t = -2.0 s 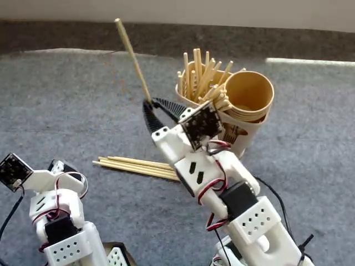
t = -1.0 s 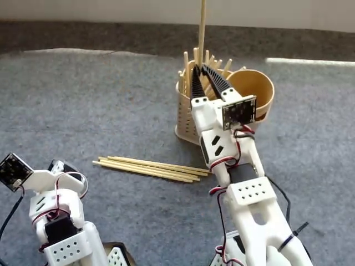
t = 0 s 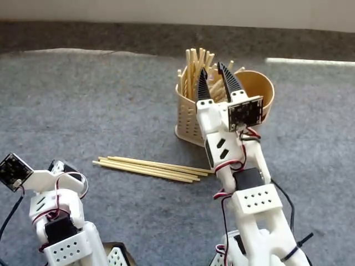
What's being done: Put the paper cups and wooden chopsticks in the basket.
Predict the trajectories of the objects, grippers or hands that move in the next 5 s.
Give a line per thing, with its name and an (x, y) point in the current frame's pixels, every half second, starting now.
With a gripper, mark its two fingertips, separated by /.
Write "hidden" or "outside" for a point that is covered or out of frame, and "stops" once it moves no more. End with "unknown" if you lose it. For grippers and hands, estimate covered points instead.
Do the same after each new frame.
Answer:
wooden chopstick: (158, 166) (158, 166) (158, 166) (158, 166) (157, 169) (156, 172) (157, 161) (153, 140) (154, 114) (171, 97) (207, 68)
right gripper: (203, 68)/(219, 63) (181, 98)/(197, 92) (149, 143)/(164, 135) (140, 164)/(152, 155) (141, 167)/(149, 161) (143, 169)/(146, 165) (145, 157)/(149, 154) (146, 137)/(150, 134) (151, 112)/(157, 109) (167, 90)/(175, 88) (204, 61)/(212, 61)

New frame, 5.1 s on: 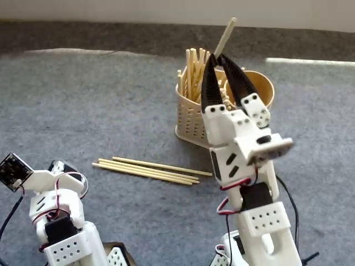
wooden chopstick: (215, 62) (204, 69) (199, 93) stops
wooden chopstick: (163, 166) (163, 166) (163, 166) (163, 166) (163, 166) (163, 166) (163, 166) (163, 165) (163, 164) (167, 161) (172, 145)
right gripper: (212, 54)/(221, 55) (201, 57)/(209, 56) (204, 64)/(217, 59) (199, 77)/(211, 72) (171, 105)/(181, 98) (147, 135)/(157, 128) (139, 160)/(148, 153) (143, 166)/(149, 158) (146, 163)/(149, 158) (148, 155)/(151, 151) (154, 135)/(158, 132)

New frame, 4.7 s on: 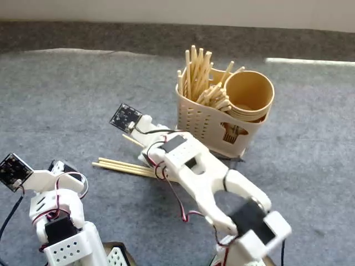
wooden chopstick: (169, 159) (174, 135) (179, 112) (187, 90) (200, 81) (197, 89) (194, 98) (189, 100) stops
right gripper: (149, 151)/(152, 147) (158, 125)/(162, 122) (167, 99)/(173, 97) (178, 75)/(186, 74) (195, 64)/(202, 62) (191, 72)/(198, 70) (188, 80)/(195, 78) (172, 102)/(186, 93) (181, 130)/(186, 130) (197, 135)/(202, 134) (214, 139)/(218, 139)

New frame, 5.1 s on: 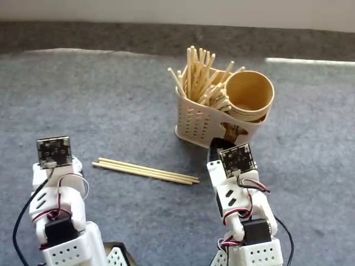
wooden chopstick: (149, 169) (149, 169) (149, 169) (149, 169) (149, 169) (146, 163) (137, 178) (125, 174) (134, 136) (148, 89) (160, 52)
wooden chopstick: (149, 172) (149, 172) (149, 172) (150, 172) (150, 171) (147, 165) (138, 179) (126, 176) (135, 137) (149, 91) (162, 54)
wooden chopstick: (142, 174) (142, 174) (142, 174) (143, 173) (144, 172) (141, 166) (132, 182) (120, 179) (129, 147) (143, 110) (157, 87)
left gripper: (60, 156)/(64, 156) (85, 157)/(94, 160) (100, 166)/(109, 173) (120, 165)/(125, 175) (140, 164)/(141, 176) (142, 162)/(144, 169) (134, 178)/(136, 183) (124, 174)/(126, 179) (131, 137)/(136, 141) (144, 93)/(151, 96) (155, 56)/(164, 59)
right gripper: (214, 139)/(218, 139) (214, 139)/(218, 139) (214, 139)/(218, 139) (217, 138)/(222, 138) (221, 138)/(226, 137) stops

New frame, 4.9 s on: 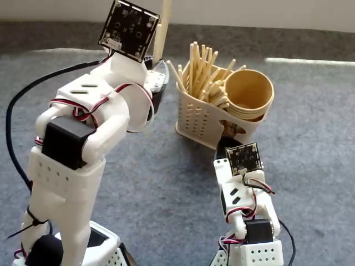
wooden chopstick: (159, 53) (166, 52) (171, 52) (177, 93) (182, 118) stops
wooden chopstick: (160, 54) (168, 53) (173, 53) (178, 95) (150, 178) stops
wooden chopstick: (154, 80) (171, 112) (181, 126) (184, 127) stops
left gripper: (154, 57)/(163, 60) (162, 52)/(170, 55) (167, 51)/(176, 54) (169, 51)/(177, 54) (166, 79)/(181, 84) (158, 116)/(173, 121) (170, 127)/(185, 132) (171, 129)/(186, 133) (166, 128)/(181, 132) (170, 126)/(186, 130) (173, 124)/(190, 128)

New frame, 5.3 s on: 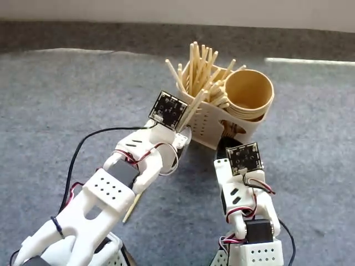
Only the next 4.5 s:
wooden chopstick: (184, 127) (181, 124) (177, 125) (185, 107) (192, 89) (200, 74) (200, 80) (201, 87) (204, 83) (205, 89)
left gripper: (174, 124)/(189, 127) (178, 123)/(185, 125) (173, 128)/(179, 131) (179, 104)/(185, 107) (186, 80)/(192, 83) (197, 60)/(203, 63) (195, 68)/(204, 71) (189, 68)/(203, 73) (193, 51)/(204, 54) (191, 66)/(206, 71)

